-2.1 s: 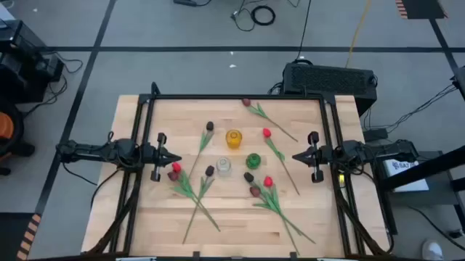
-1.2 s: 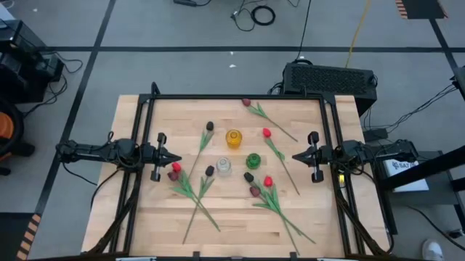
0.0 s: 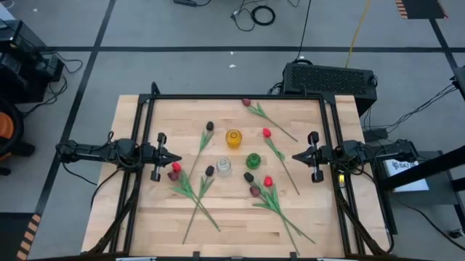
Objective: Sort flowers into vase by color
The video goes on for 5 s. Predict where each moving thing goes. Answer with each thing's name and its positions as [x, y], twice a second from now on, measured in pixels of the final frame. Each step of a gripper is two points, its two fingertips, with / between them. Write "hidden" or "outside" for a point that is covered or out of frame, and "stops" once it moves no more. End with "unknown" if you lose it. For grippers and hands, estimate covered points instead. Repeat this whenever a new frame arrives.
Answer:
robot's left gripper: [181, 159]/[181, 159] [181, 159]/[181, 159] [181, 159]/[181, 159] [181, 159]/[181, 159] [181, 159]/[181, 159] [181, 159]/[181, 159] [181, 159]/[181, 159] [181, 157]/[181, 157] [182, 153]/[182, 153] [173, 134]/[173, 134] [189, 134]/[189, 134]

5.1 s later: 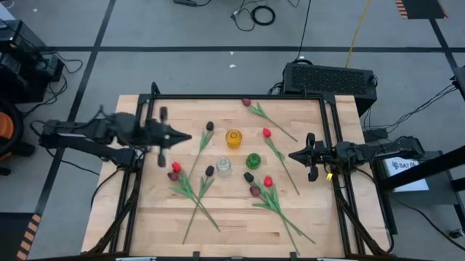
black tulip: [202, 146] [202, 146] [202, 146] [202, 146] [202, 146] [202, 146] [202, 146] [202, 147] [201, 140] [202, 120] [220, 117]
robot's left gripper: [193, 137]/[193, 137] [201, 137]/[201, 137] [200, 134]/[200, 134] [198, 133]/[199, 134] [195, 149]/[199, 156] [195, 153]/[200, 160] [193, 153]/[199, 160] [196, 154]/[201, 161] [194, 150]/[194, 151] [196, 121]/[197, 122] [216, 127]/[216, 128]
robot's right gripper: [289, 155]/[289, 155] [304, 130]/[304, 130] [290, 126]/[290, 126] [279, 137]/[279, 136] [280, 136]/[280, 136] [278, 138]/[278, 138] [277, 138]/[277, 138] [277, 138]/[277, 138] [277, 138]/[277, 138] [273, 138]/[273, 138] [244, 136]/[244, 136]

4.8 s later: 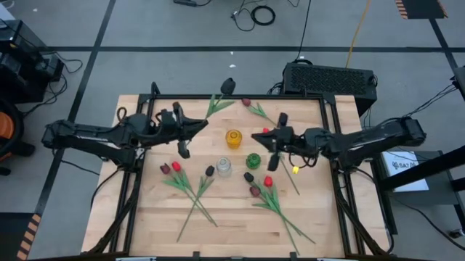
black tulip: [212, 109] [235, 132] [242, 136] [249, 140] [255, 140] [260, 136] [266, 133] [261, 130] [261, 129] stops
robot's left gripper: [209, 122]/[209, 123] [230, 140]/[230, 141] [244, 148]/[244, 149] [246, 148]/[245, 149] [241, 144]/[241, 153] [223, 136]/[225, 149] stops
robot's right gripper: [251, 135]/[251, 135] [242, 137]/[242, 135] [241, 147]/[242, 138] [241, 145]/[241, 140] [246, 142]/[246, 142] [262, 144]/[262, 144] [260, 140]/[260, 140] [255, 138]/[255, 138] stops

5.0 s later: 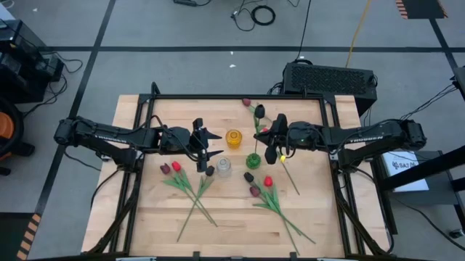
maroon tulip: [266, 117] [266, 117] [266, 117] [266, 117] [266, 117] [266, 117] [266, 117] [266, 117] [266, 110] [265, 100] [272, 86]
robot's left gripper: [221, 138]/[223, 150] [221, 138]/[223, 150] [221, 138]/[222, 151] [217, 141]/[218, 153] [216, 141]/[217, 153] [216, 141]/[217, 154] [217, 141]/[218, 153] [218, 140]/[219, 153] [218, 140]/[219, 153] [218, 135]/[220, 147] [218, 112]/[224, 124]
robot's right gripper: [254, 136]/[254, 136] [254, 136]/[254, 135] [257, 137]/[259, 132] [262, 140]/[267, 131] [275, 140]/[280, 130] [278, 127]/[284, 120] [280, 129]/[286, 123] [278, 131]/[283, 126] [280, 128]/[280, 128] [278, 118]/[279, 118] [284, 108]/[284, 108]

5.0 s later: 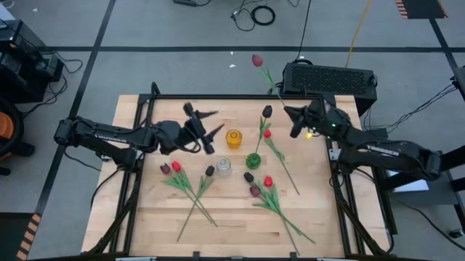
maroon tulip: [272, 86] [281, 86] [248, 110] [239, 116] [235, 115] [224, 109] [210, 96] [215, 102] [219, 108] [219, 111] [220, 114]
robot's left gripper: [218, 112]/[224, 124] [226, 108]/[229, 121] [248, 118]/[248, 132] [249, 118]/[249, 132] [249, 121]/[249, 122] [231, 112]/[231, 113] [219, 104]/[219, 105] [219, 111]/[219, 111] [225, 116]/[225, 117] [222, 120]/[224, 127] [211, 121]/[214, 132]
robot's right gripper: [284, 108]/[284, 108] [287, 113]/[287, 113] [266, 128]/[266, 128] [258, 131]/[258, 131] [258, 131]/[258, 130] [258, 136]/[259, 128] [259, 139]/[260, 129] [259, 140]/[260, 130] [259, 141]/[260, 130] [273, 143]/[272, 132] [287, 145]/[287, 135]

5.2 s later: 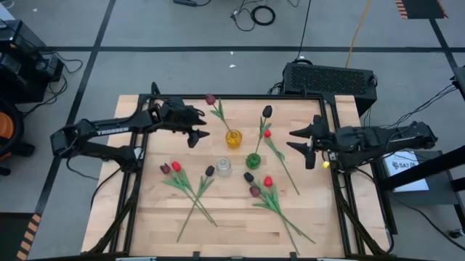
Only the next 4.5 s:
red tulip: [192, 191] [192, 191] [192, 191] [192, 191] [193, 187] [196, 181] stops
maroon tulip: [185, 191] [185, 191] [185, 191] [185, 191] [185, 188] [185, 184] stops
robot's left gripper: [206, 124]/[208, 135] [192, 145]/[196, 153] [188, 171]/[193, 180] [178, 178]/[186, 186] [176, 172]/[186, 178] [181, 156]/[190, 163] [188, 151]/[197, 158] [184, 167]/[193, 173] [189, 169]/[195, 172] [193, 164]/[196, 166]

